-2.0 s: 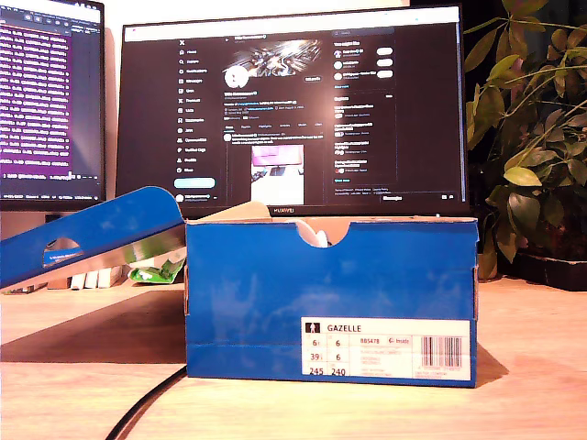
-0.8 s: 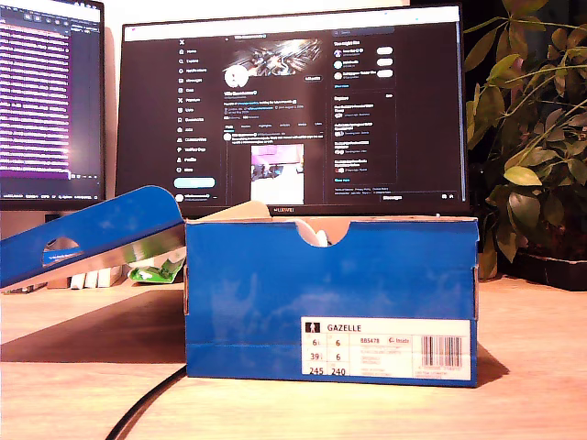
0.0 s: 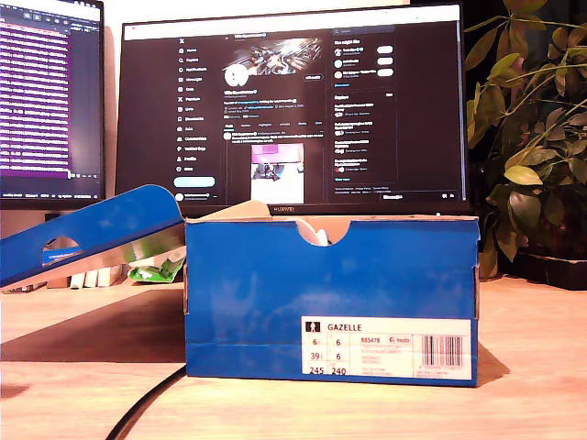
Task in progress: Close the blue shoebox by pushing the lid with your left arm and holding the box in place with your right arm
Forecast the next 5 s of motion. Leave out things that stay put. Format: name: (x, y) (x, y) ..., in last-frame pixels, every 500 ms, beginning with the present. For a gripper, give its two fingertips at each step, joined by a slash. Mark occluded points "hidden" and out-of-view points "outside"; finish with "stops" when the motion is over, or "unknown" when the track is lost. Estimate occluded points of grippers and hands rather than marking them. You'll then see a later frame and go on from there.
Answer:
blue shoebox lid: (96, 241) (96, 241) (96, 238) (97, 221) (117, 169) (163, 125) (234, 108) (301, 156) (337, 215) (335, 230) (334, 234)
left gripper: outside outside outside outside (53, 177)/(53, 177) (104, 109)/(104, 109) (200, 30)/(200, 30) (230, 35)/(229, 37) (196, 77)/(194, 81) (193, 85)/(191, 89) (192, 87)/(190, 91)
right gripper: outside outside (487, 207)/(489, 211) (448, 233)/(450, 237) (447, 233)/(450, 237) (446, 233)/(449, 237) (478, 227)/(481, 232) (473, 181)/(475, 186) (456, 154)/(459, 159) (441, 189)/(445, 194) (431, 194)/(434, 198)

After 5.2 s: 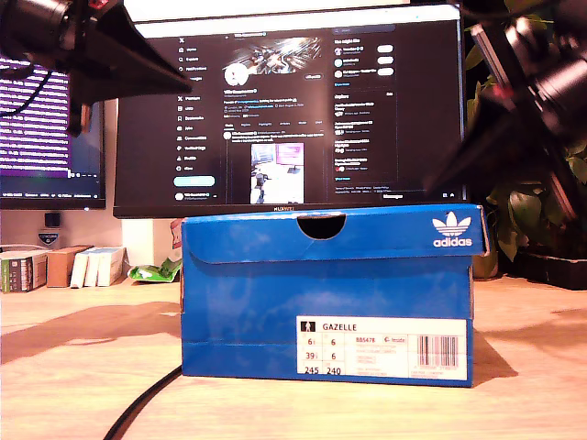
left gripper: (193, 87)/(191, 91) (149, 112)/(147, 116) (108, 95)/(106, 99) (86, 80)/(84, 85) (61, 88)/(59, 93) outside outside outside outside outside outside
right gripper: (427, 187)/(431, 192) (461, 160)/(464, 165) (499, 150)/(502, 155) (529, 130)/(532, 134) outside outside outside outside outside outside outside

